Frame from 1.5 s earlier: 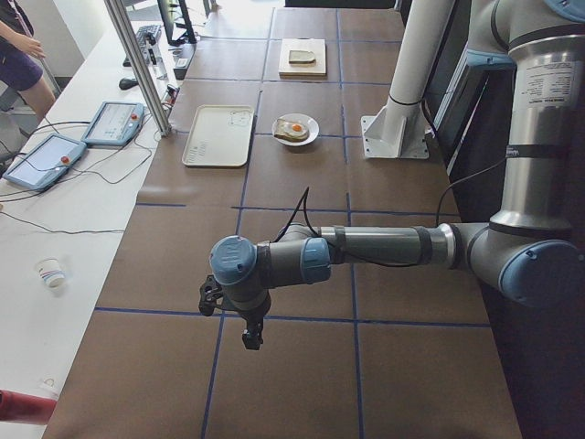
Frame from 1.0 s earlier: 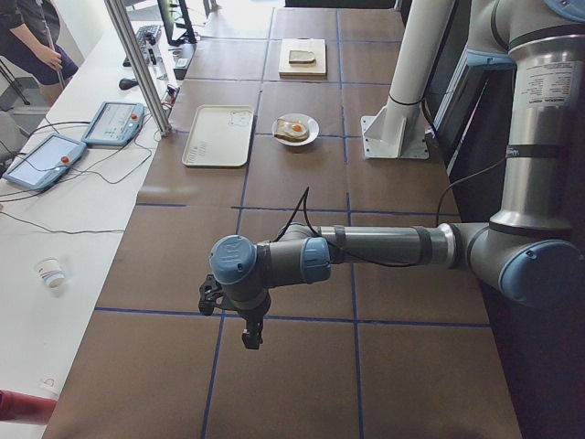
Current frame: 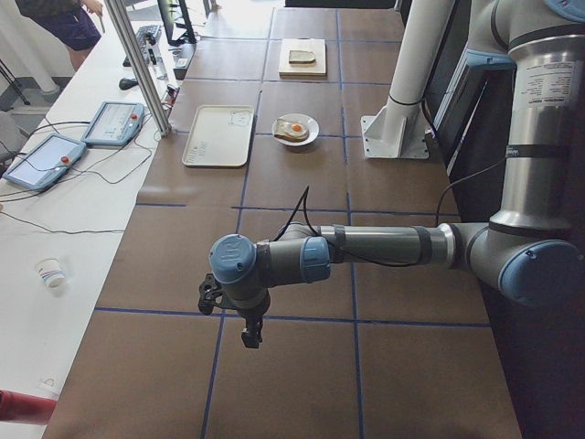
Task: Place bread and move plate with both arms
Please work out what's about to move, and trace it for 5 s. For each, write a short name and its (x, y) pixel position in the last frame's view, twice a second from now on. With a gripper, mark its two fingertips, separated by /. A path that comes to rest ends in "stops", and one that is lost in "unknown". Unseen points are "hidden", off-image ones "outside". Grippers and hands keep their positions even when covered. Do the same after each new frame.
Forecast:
robot's right gripper: (290, 5)/outside (287, 5)/outside (283, 6)/(284, 0) (287, 24)/(289, 18) (295, 38)/(298, 33) (299, 50)/(302, 43) (303, 54)/(306, 48) (303, 55)/(306, 49) (303, 55)/(305, 50) stops

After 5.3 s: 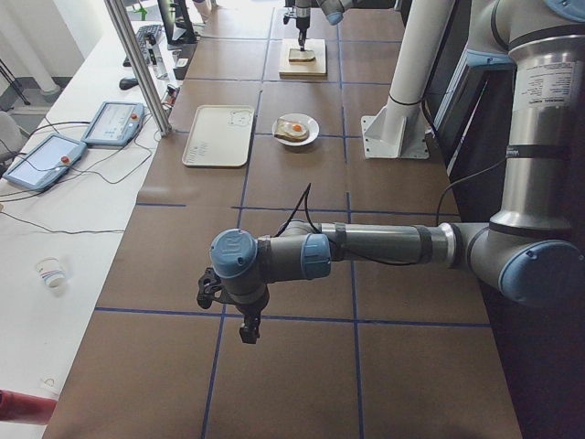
plain bread slice: (302, 55) (299, 55) (293, 46) (286, 36) (276, 38) (270, 48) (272, 77) (283, 103) (289, 118) (290, 121) (291, 124)
robot's left gripper: (256, 335)/(264, 300) (253, 331)/(261, 296) (246, 312)/(256, 278) (240, 253)/(247, 225) (250, 195)/(251, 170) (259, 175)/(258, 151) (265, 163)/(264, 141) (270, 159)/(269, 138) (271, 159)/(270, 137) (271, 159)/(270, 137) (276, 157)/(275, 136)
robot's right gripper: (303, 54)/(303, 54) (302, 52)/(302, 52) (295, 42)/(295, 42) (289, 32)/(289, 32) (284, 29)/(284, 29) (272, 42)/(272, 42) (277, 76)/(277, 76) (286, 103)/(286, 102) (296, 119)/(296, 119) (297, 119)/(297, 119) (287, 105)/(288, 103)

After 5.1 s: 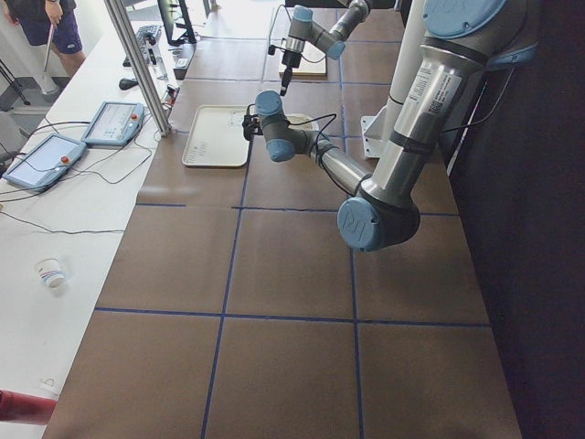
plain bread slice: (292, 125) (292, 125) (292, 125) (292, 125) (292, 125) (292, 125) (292, 123) (290, 120) (272, 114) (240, 109) (217, 124)
white plate with egg toast: (295, 129) (295, 129) (295, 129) (295, 129) (295, 129) (295, 129) (295, 127) (293, 123) (276, 117) (244, 112) (220, 127)
robot's left gripper: (277, 156)/(278, 135) (282, 156)/(282, 134) (292, 150)/(291, 137) (299, 148)/(298, 138) (299, 149)/(298, 141) (300, 148)/(300, 140) (301, 143)/(300, 140) (300, 133)/(299, 132) (289, 123)/(289, 122) (254, 121)/(254, 120) (230, 133)/(230, 132)
robot's right gripper: (282, 96)/(283, 94) (268, 71)/(272, 67) (271, 60)/(272, 53) (273, 59)/(274, 51) (274, 58)/(275, 50) (275, 58)/(276, 50) (275, 58)/(276, 50) (276, 56)/(276, 48) (278, 46)/(276, 37) (283, 31)/(279, 22) (284, 24)/(282, 15)

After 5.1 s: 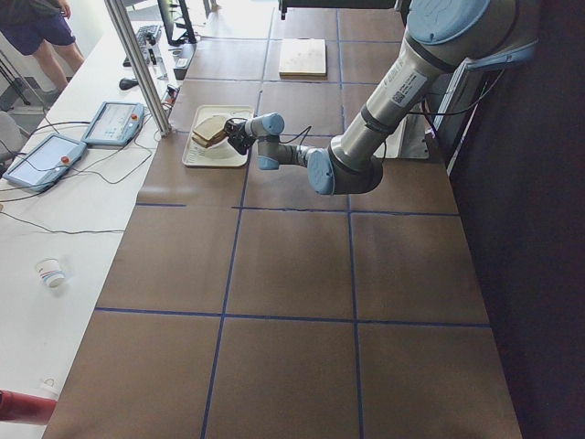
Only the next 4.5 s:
robot's left gripper: (229, 137)/(228, 136) (236, 140)/(228, 131) (237, 153)/(224, 134) (238, 175)/(230, 152) (232, 214)/(234, 189) (226, 280)/(234, 250) (258, 336)/(265, 302) (262, 338)/(268, 304) stops
robot's right gripper: (284, 22)/(282, 14) (283, 19)/(281, 11) (283, 17)/(281, 8) (292, 12)/(291, 4) (301, 10)/(301, 4) stops

